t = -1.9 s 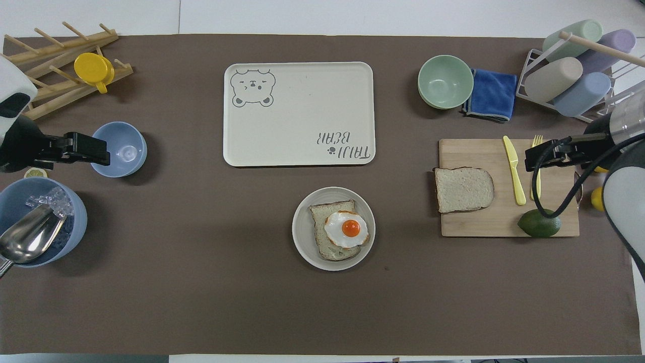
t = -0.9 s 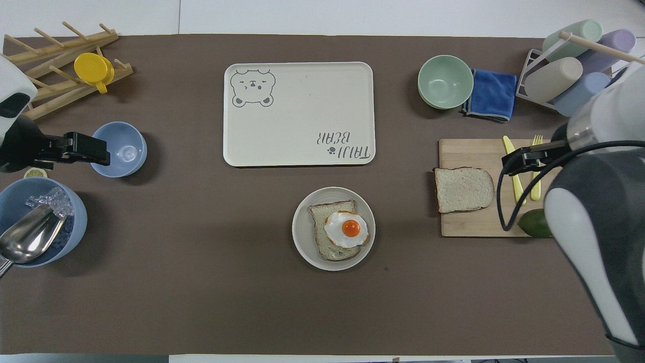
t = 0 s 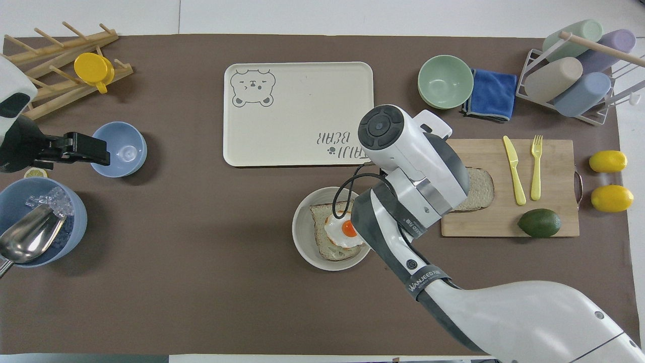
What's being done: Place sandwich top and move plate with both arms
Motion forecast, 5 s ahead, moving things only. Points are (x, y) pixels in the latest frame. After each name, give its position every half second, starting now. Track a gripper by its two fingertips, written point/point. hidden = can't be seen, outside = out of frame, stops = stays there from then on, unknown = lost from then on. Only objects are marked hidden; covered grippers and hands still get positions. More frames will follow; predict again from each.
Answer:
plain bread slice: (464, 190) (464, 190) (464, 190) (464, 190) (463, 190) (448, 195) (442, 204) (392, 214) hidden hidden hidden
robot's right gripper: (441, 175)/(402, 177) (446, 185)/(411, 186) (454, 188)/(425, 189) (455, 193)/(429, 193) (446, 193)/(441, 193) (442, 197)/(438, 197) (440, 211)/(435, 211) (383, 218)/(378, 218) (350, 229)/(345, 229) (344, 233)/(340, 234) (337, 233)/(332, 234)

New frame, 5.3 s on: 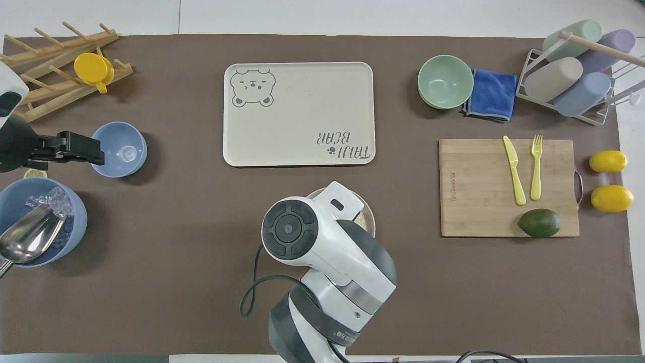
robot's left gripper: (97, 157)/(43, 163) (97, 157)/(43, 163) (97, 157)/(43, 163) (94, 157)/(40, 163) (110, 170)/(58, 176) (202, 198)/(157, 201) (266, 211)/(227, 215) (292, 224)/(255, 225) (300, 235)/(267, 235) (306, 238)/(277, 238) (305, 237)/(282, 238)
robot's right gripper: (333, 236)/(329, 237) (330, 230)/(326, 231) (331, 229)/(318, 229) (339, 227)/(300, 227) (401, 185)/(357, 179) (494, 177)/(446, 173) (561, 176)/(510, 175) (595, 188)/(543, 183) (604, 186)/(552, 181) (608, 176)/(557, 176) (606, 176)/(554, 176)

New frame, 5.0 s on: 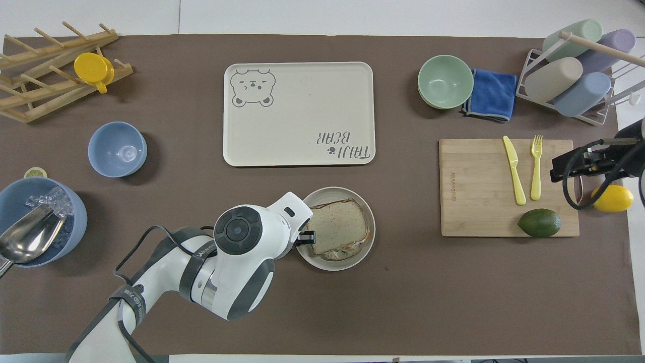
plain bread slice: (335, 226) (335, 226) (336, 227) (331, 218) (308, 173) (293, 119) (296, 103) (300, 104) (301, 109) stops
round white plate: (334, 229) (334, 229) (335, 230) (327, 220) (305, 178) (291, 125) (294, 109) (298, 110) (301, 114) stops
bread slice with fried egg: (338, 230) (338, 230) (339, 231) (332, 223) (311, 181) (296, 127) (299, 111) (302, 112) stops
robot's left gripper: (305, 237)/(282, 238) (302, 236)/(289, 237) (300, 234)/(297, 234) (294, 229)/(293, 229) (262, 185)/(260, 185) (249, 133)/(247, 134) (256, 114)/(254, 115) (264, 119)/(262, 120) (263, 122)/(259, 124) (259, 110)/(229, 121) (179, 102)/(138, 114)

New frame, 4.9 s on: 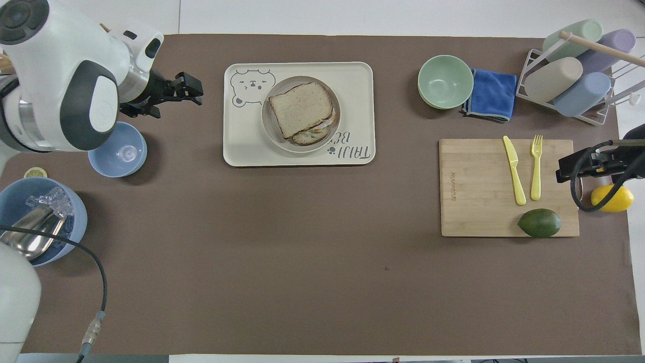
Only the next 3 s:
robot's left gripper: (197, 98)/(158, 111) (119, 128)/(70, 135) (89, 165)/(35, 170) (106, 159)/(53, 162) (102, 173)/(48, 175) stops

